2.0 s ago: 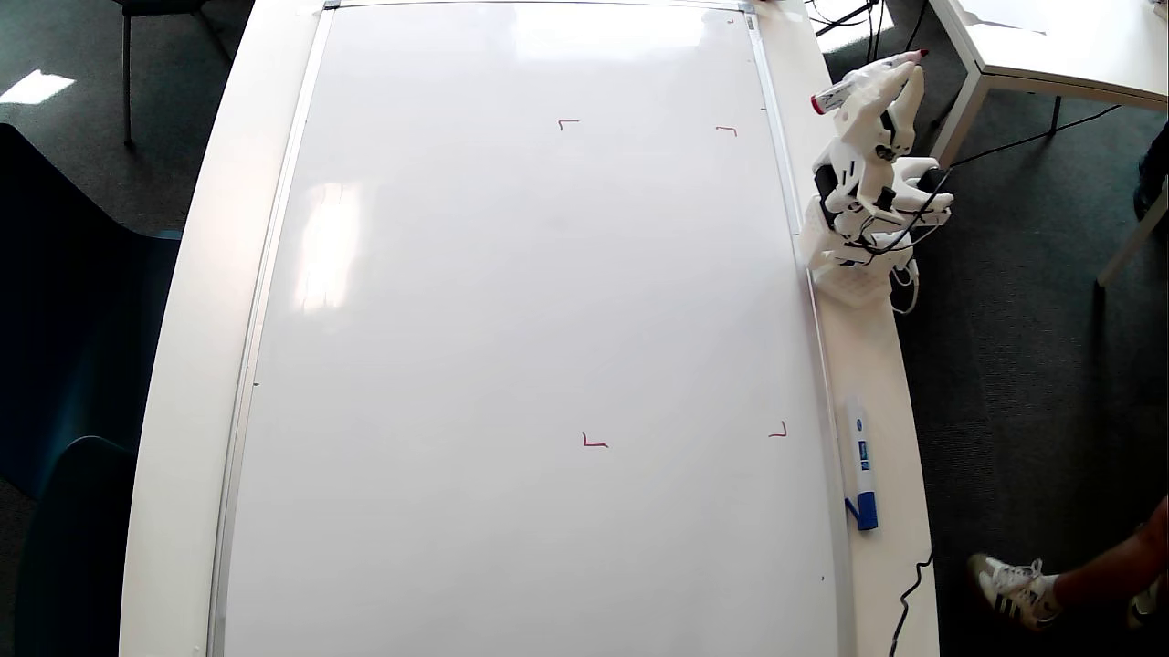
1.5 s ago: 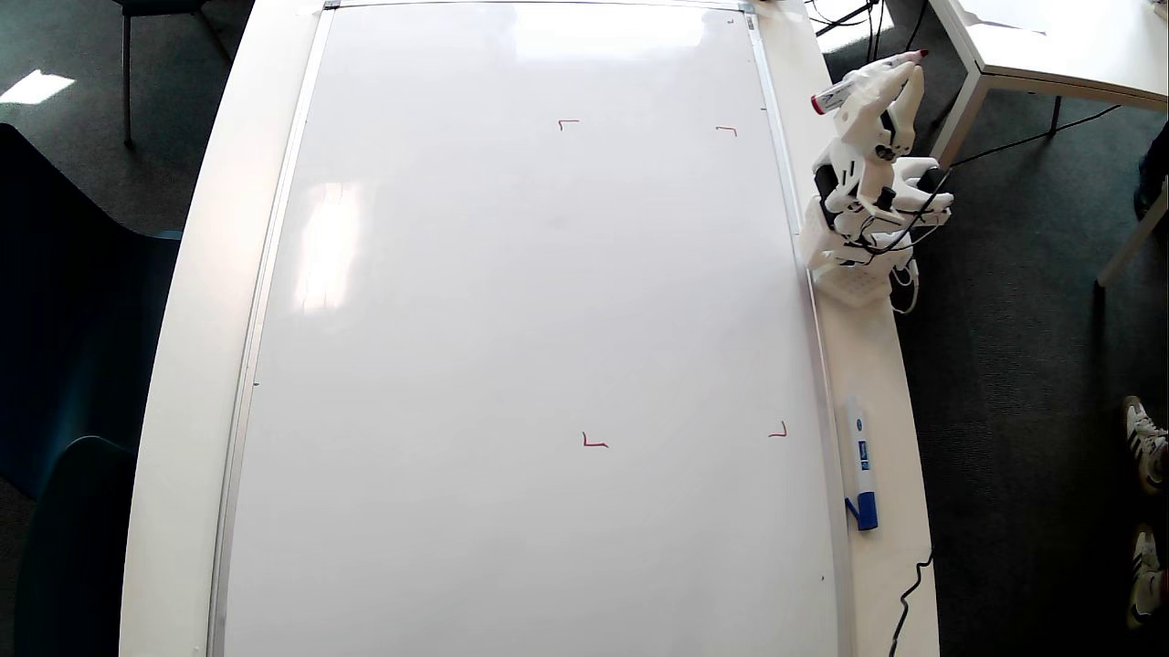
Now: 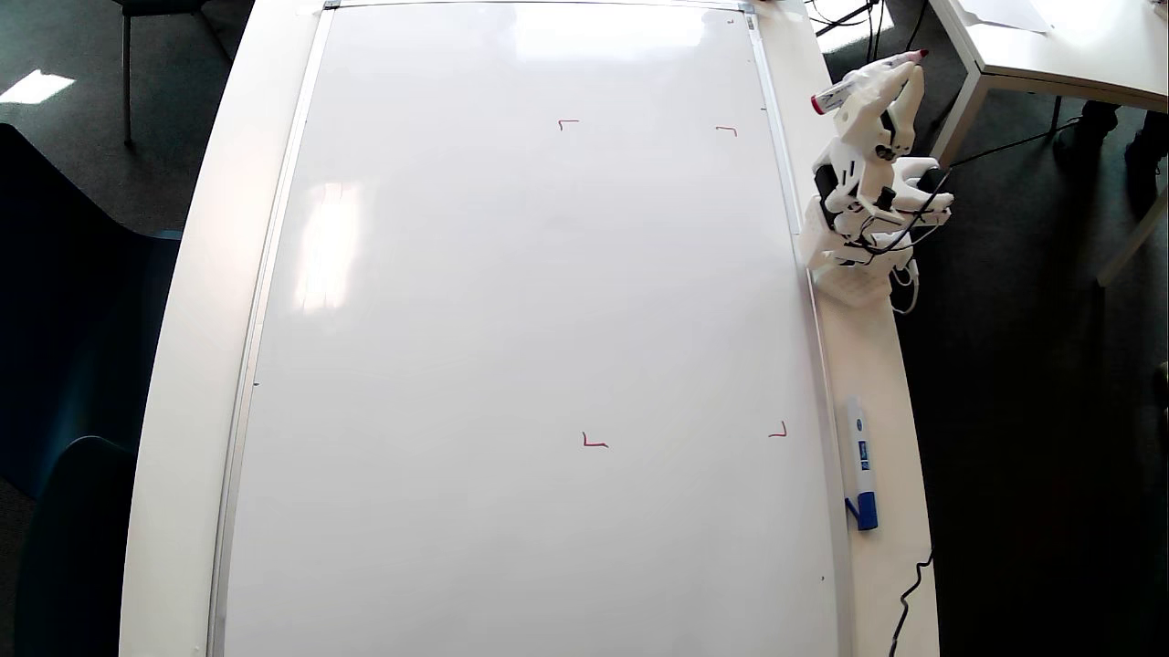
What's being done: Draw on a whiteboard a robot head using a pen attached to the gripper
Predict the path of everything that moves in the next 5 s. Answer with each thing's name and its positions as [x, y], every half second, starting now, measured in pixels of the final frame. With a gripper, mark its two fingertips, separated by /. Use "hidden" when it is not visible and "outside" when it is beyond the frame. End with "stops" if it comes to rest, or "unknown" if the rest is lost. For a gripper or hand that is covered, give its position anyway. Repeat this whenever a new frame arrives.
red whiteboard marker: [866, 80] [866, 80] [859, 70] [824, 46] [743, 42] [673, 101] [691, 197] [689, 221] [673, 258] [648, 287] [639, 299]
gripper: [920, 70]/[920, 70] [920, 70]/[920, 70] [899, 61]/[899, 61] [882, 28]/[882, 28] [770, 23]/[770, 23] [625, 115]/[625, 115] [672, 221]/[672, 221] [647, 258]/[647, 258] [646, 301]/[646, 301] [629, 330]/[629, 330] [620, 344]/[620, 344]

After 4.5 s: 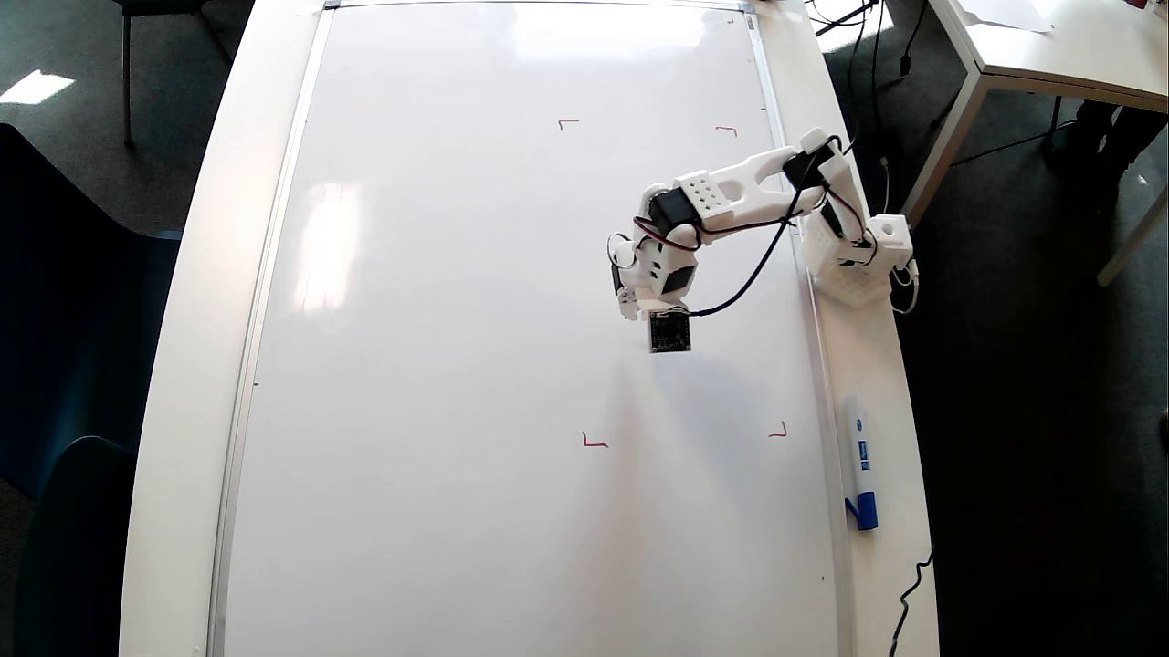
red whiteboard marker: [648, 287] [639, 299] [636, 305] [672, 297] [709, 290] [732, 278] [752, 265] [749, 215] [753, 178] [740, 157] [694, 157]
gripper: [629, 330]/[629, 330] [620, 344]/[620, 344] [618, 350]/[618, 350] [640, 343]/[640, 343] [687, 335]/[687, 335] [739, 328]/[739, 328] [730, 304]/[730, 304] [713, 251]/[713, 251] [714, 199]/[714, 199] [691, 172]/[691, 172] [645, 178]/[645, 178]

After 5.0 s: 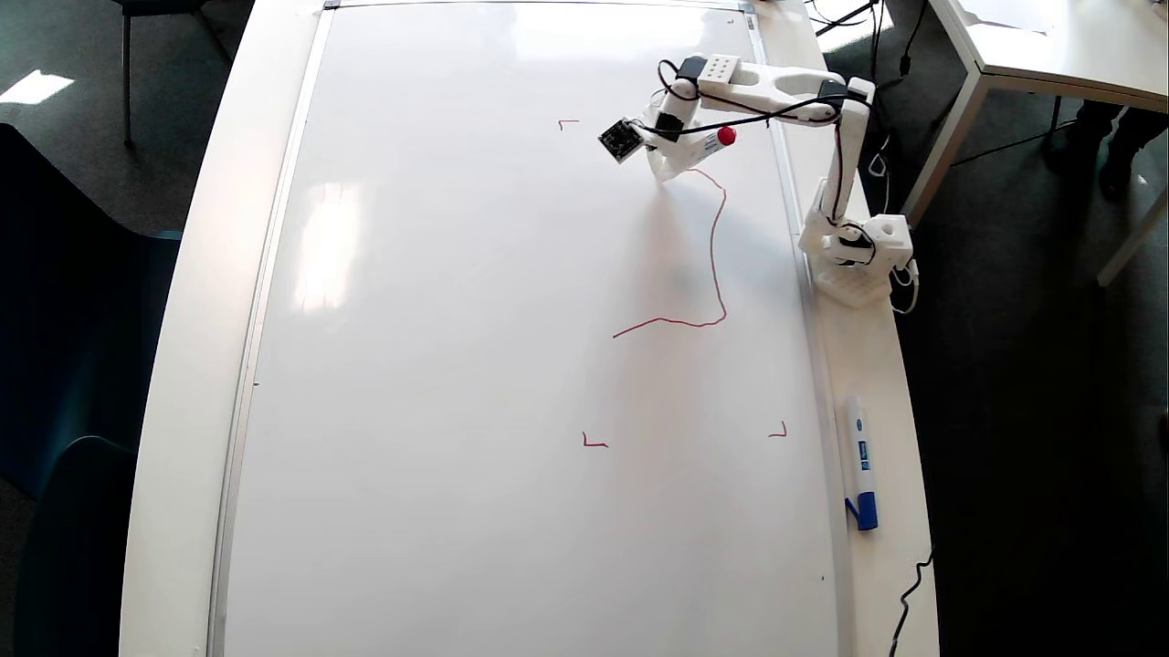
red whiteboard marker: [694, 157] [648, 166] [641, 202] [638, 239] [649, 283] [657, 309] [657, 303] [668, 268] [672, 265] [672, 271] [671, 275]
gripper: [645, 178]/[645, 178] [602, 189]/[602, 189] [589, 223]/[589, 223] [594, 283]/[594, 283] [614, 340]/[614, 340] [623, 357]/[623, 357] [616, 353]/[616, 353] [621, 304]/[621, 304] [627, 302]/[627, 302] [624, 313]/[624, 313] [623, 318]/[623, 318]

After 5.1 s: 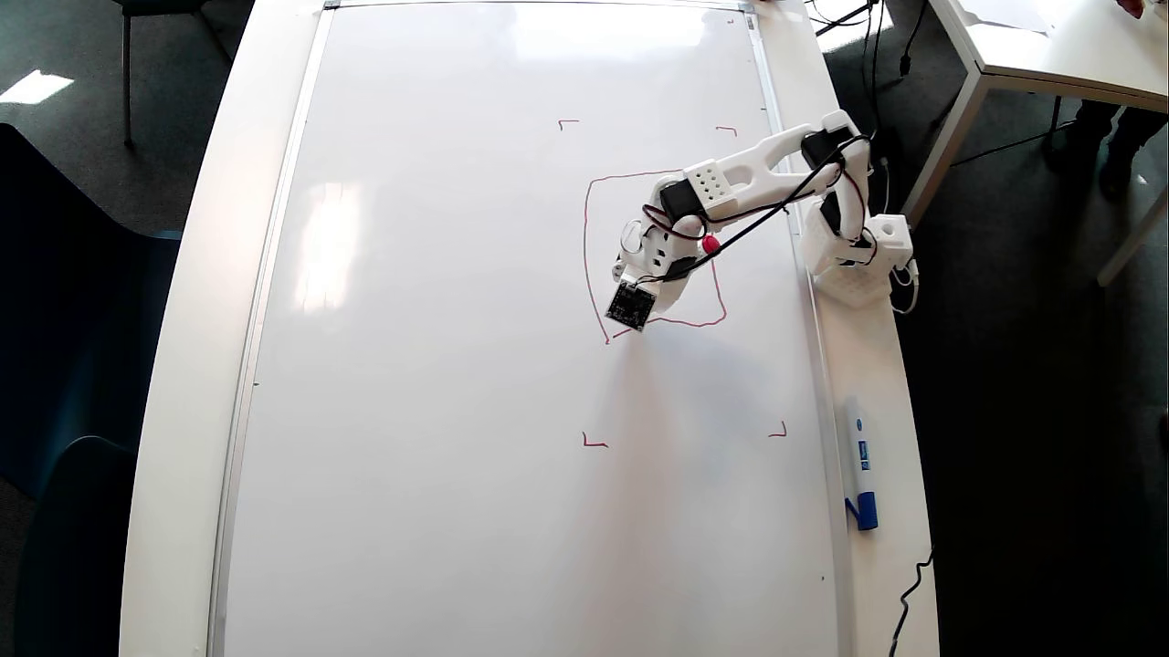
red whiteboard marker: [670, 276] [672, 277] [678, 272] [684, 265] [691, 259] [683, 264] [676, 272] [684, 272] [690, 266] [689, 224] [683, 203]
gripper: [623, 318]/[623, 318] [628, 321]/[628, 321] [654, 314]/[654, 314] [655, 298]/[655, 298] [643, 293]/[643, 293] [629, 298]/[629, 298] [632, 315]/[632, 315] [637, 327]/[637, 327] [639, 307]/[639, 307] [635, 252]/[635, 252] [626, 224]/[626, 224]

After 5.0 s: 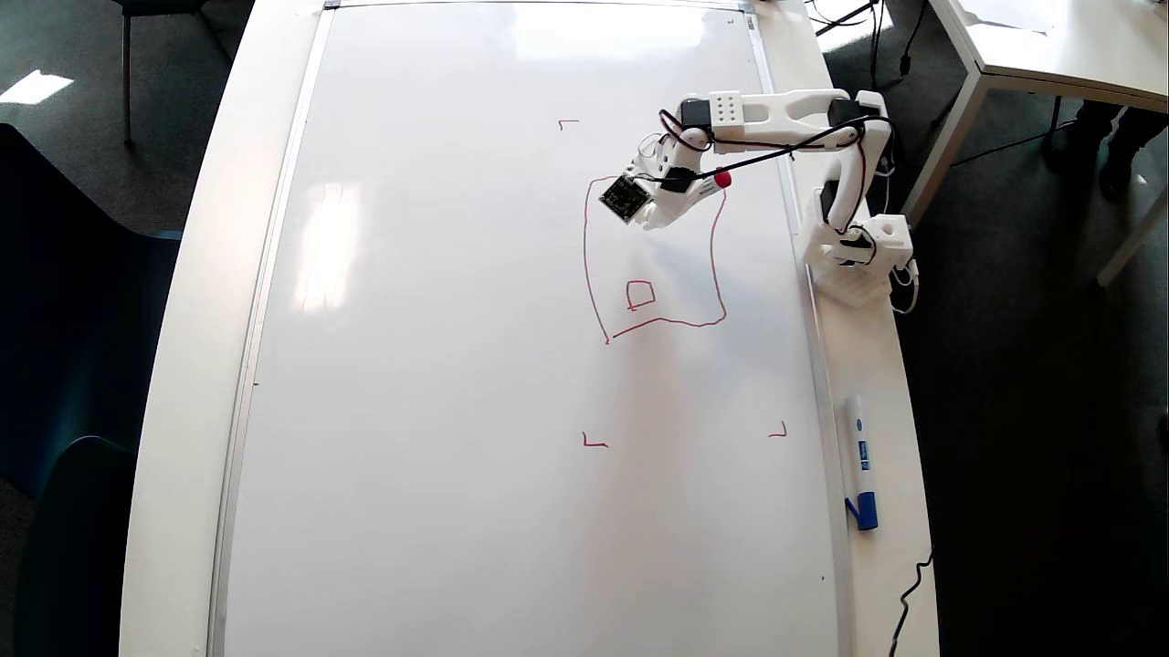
red whiteboard marker: [683, 203] [675, 205] [670, 207] [677, 206] [689, 203] [683, 192] [671, 190] [665, 208] [666, 210] [680, 212] [704, 223]
gripper: [626, 224]/[626, 224] [616, 222]/[616, 222] [616, 230]/[616, 230] [632, 234]/[632, 234] [644, 228]/[644, 228] [643, 204]/[643, 204] [619, 211]/[619, 211] [615, 232]/[615, 232] [618, 238]/[618, 238] [617, 227]/[617, 227] [657, 258]/[657, 258]

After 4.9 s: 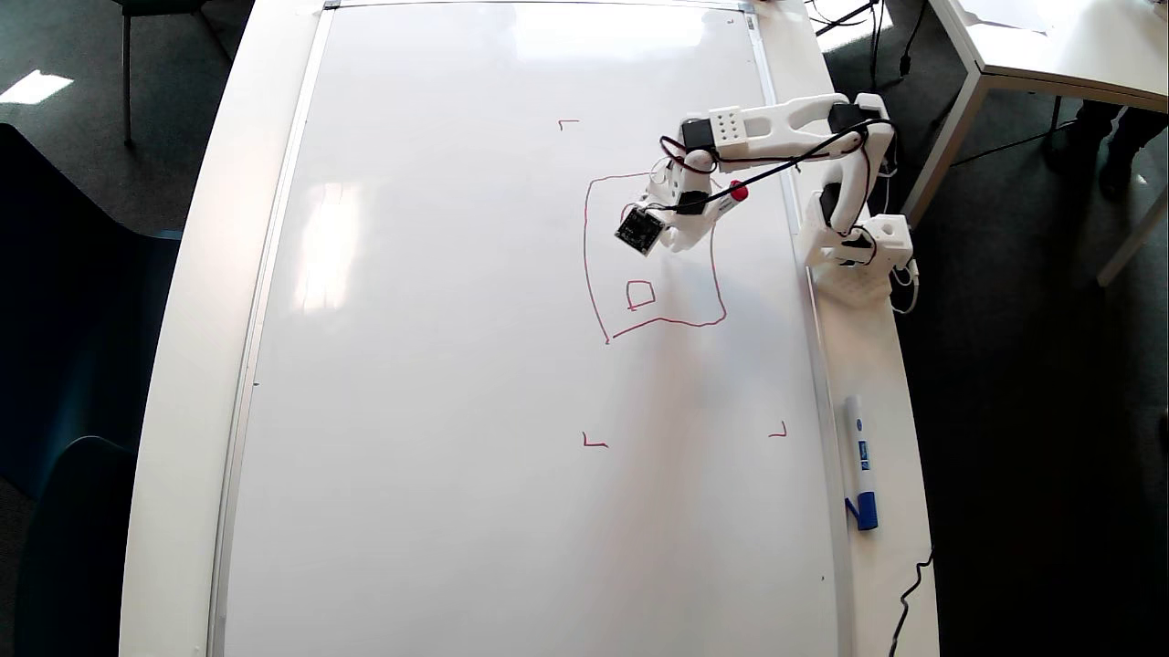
gripper: [653, 250]/[653, 250] [660, 275]/[660, 275] [660, 276]/[660, 276] [660, 275]/[660, 275] [660, 275]/[660, 275] [654, 246]/[654, 246] [656, 243]/[656, 243] [686, 255]/[686, 255] [677, 265]/[677, 265] [657, 268]/[657, 268] [658, 258]/[658, 258]

